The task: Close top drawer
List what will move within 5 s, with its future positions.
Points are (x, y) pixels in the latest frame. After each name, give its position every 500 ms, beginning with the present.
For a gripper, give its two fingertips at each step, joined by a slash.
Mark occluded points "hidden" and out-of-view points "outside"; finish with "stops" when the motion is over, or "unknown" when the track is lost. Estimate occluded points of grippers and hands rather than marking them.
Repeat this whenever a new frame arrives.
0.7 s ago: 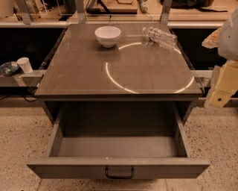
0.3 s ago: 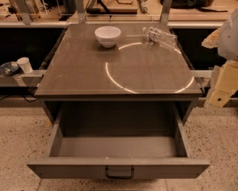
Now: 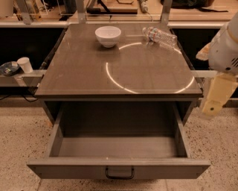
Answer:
gripper with tan fingers: (196, 57)/(204, 118) (182, 92)/(188, 143) (170, 125)/(175, 156) (164, 152)/(166, 164) (161, 168)/(163, 175) (157, 172)/(160, 181) (155, 172)/(157, 181) (154, 172)/(156, 181) (153, 172)/(156, 182) (153, 171)/(156, 183) (154, 169)/(156, 185)

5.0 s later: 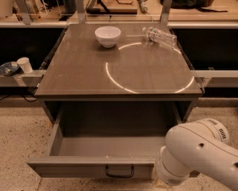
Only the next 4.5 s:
grey drawer with black handle: (118, 140) (118, 133) (118, 129) (118, 129) (118, 129) (118, 129) (118, 128) (118, 126) (118, 124) (118, 120)
gripper with tan fingers: (154, 169)/(156, 185) (154, 154)/(160, 190) (153, 148)/(161, 190) (150, 156)/(153, 184) (147, 164)/(148, 170) (146, 158)/(147, 164) (146, 154)/(146, 159) (146, 150)/(145, 155) (145, 146)/(143, 158) (150, 136)/(142, 168)

